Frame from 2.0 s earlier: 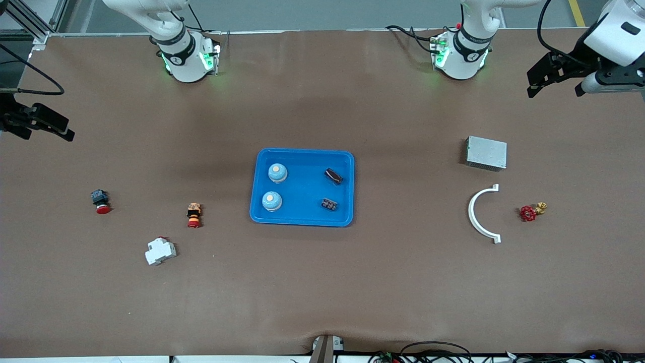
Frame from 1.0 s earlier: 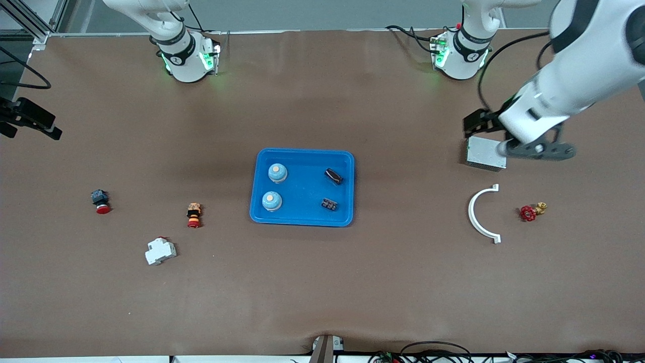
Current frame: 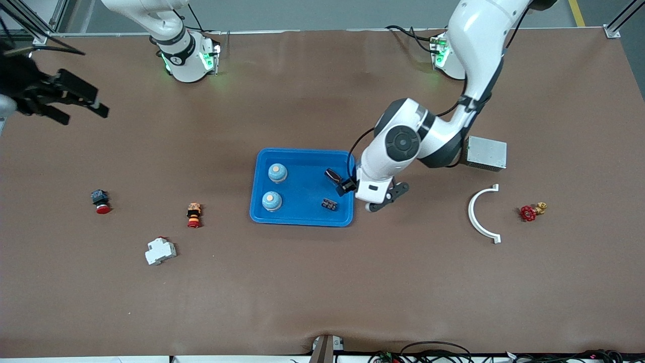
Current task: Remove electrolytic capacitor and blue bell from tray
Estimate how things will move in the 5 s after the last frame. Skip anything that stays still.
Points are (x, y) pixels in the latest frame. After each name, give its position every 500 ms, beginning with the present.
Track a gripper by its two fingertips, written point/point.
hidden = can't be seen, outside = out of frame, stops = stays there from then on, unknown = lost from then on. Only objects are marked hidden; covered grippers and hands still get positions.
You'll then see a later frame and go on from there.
dark brown cylindrical capacitor: (333, 175) hidden hidden hidden hidden hidden hidden hidden hidden (450, 208) (450, 208)
robot's left gripper: (342, 192)/(363, 178) (328, 185)/(343, 171) (325, 182)/(336, 170) (334, 185)/(339, 178) (396, 193)/(401, 185) (436, 199)/(441, 192) (443, 207)/(448, 201) (452, 218)/(464, 207) (409, 219)/(428, 201) (350, 215)/(369, 196) (335, 216)/(352, 197)
robot's right gripper: (73, 120)/(109, 114) (175, 107)/(213, 108) (239, 128)/(274, 131) (250, 148)/(280, 150) (250, 155)/(279, 152) (254, 167)/(282, 163) (256, 170)/(283, 166) (261, 172)/(287, 168) (268, 170)/(293, 166) (268, 171)/(293, 168) (274, 172)/(291, 169)

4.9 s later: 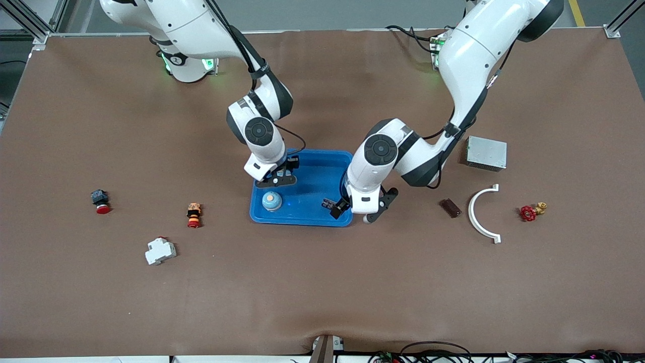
light blue bell: (277, 172) (271, 171) (184, 183) (143, 191) (130, 192) (143, 191) (150, 193) stops
robot's left gripper: (337, 215)/(355, 195) (326, 210)/(340, 192) (325, 207)/(337, 193) (327, 207)/(333, 200) (348, 211)/(354, 203) (393, 208)/(402, 201) (448, 213)/(457, 206) (479, 212)/(489, 206) (483, 209)/(492, 204) (496, 205)/(506, 201) (504, 202)/(515, 200)
robot's right gripper: (273, 172)/(291, 169) (263, 166)/(281, 164) (174, 180)/(194, 173) (112, 195)/(129, 183) (123, 197)/(139, 186) (134, 192)/(149, 181) (142, 197)/(156, 185) (131, 202)/(152, 185) (178, 190)/(206, 179) (187, 188)/(215, 178) (187, 188)/(215, 178)

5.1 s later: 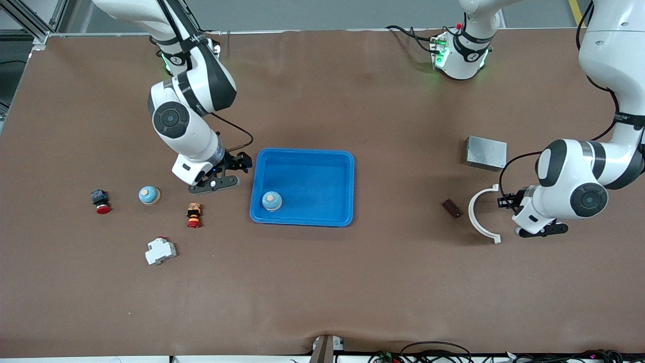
light blue bell: (271, 201) (271, 201) (271, 201) (271, 201) (271, 201) (271, 201) (271, 201) (271, 201) (271, 201) (271, 201) (258, 201)
robot's left gripper: (504, 201)/(515, 200) (500, 206)/(510, 205) (501, 208)/(511, 206) (499, 213)/(525, 209) (495, 210)/(523, 206) (500, 201)/(533, 198) (514, 185)/(552, 181) (523, 174)/(563, 170) (527, 161)/(568, 157) (532, 150)/(574, 145) (536, 146)/(579, 142)
robot's right gripper: (217, 176)/(245, 170) (219, 176)/(248, 171) (169, 186)/(198, 179) (201, 183)/(231, 180) (249, 190)/(276, 193) (254, 196)/(280, 200) (261, 196)/(287, 200) (261, 198)/(286, 201) (261, 198)/(286, 201) (263, 200)/(282, 202) (261, 198)/(279, 200)

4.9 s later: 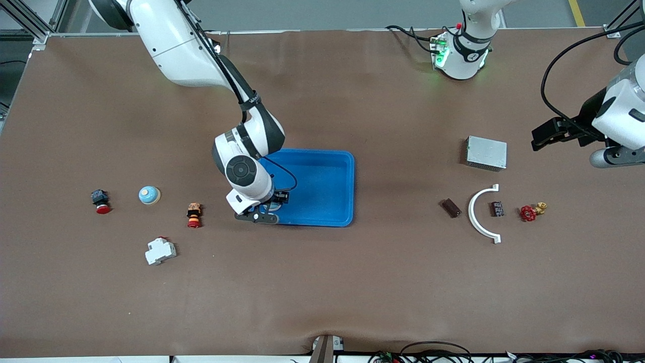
light blue bell: (271, 201) (222, 201) (149, 212) (116, 232) (118, 241) (123, 244) (126, 246) stops
robot's left gripper: (535, 147)/(579, 143) (539, 140)/(584, 135) (531, 111)/(578, 105) (532, 105)/(577, 99) (530, 111)/(575, 106) (536, 118)/(580, 113) (540, 122)/(583, 118) (544, 117)/(587, 113) (550, 113)/(592, 107) stops
robot's right gripper: (263, 200)/(281, 201) (223, 198)/(243, 197) (132, 214)/(154, 207) (98, 237)/(117, 226) (111, 249)/(128, 238) (112, 249)/(129, 238) (117, 252)/(133, 241) (114, 252)/(137, 237) (105, 231)/(132, 217) (96, 188)/(130, 179) (86, 141)/(121, 135)

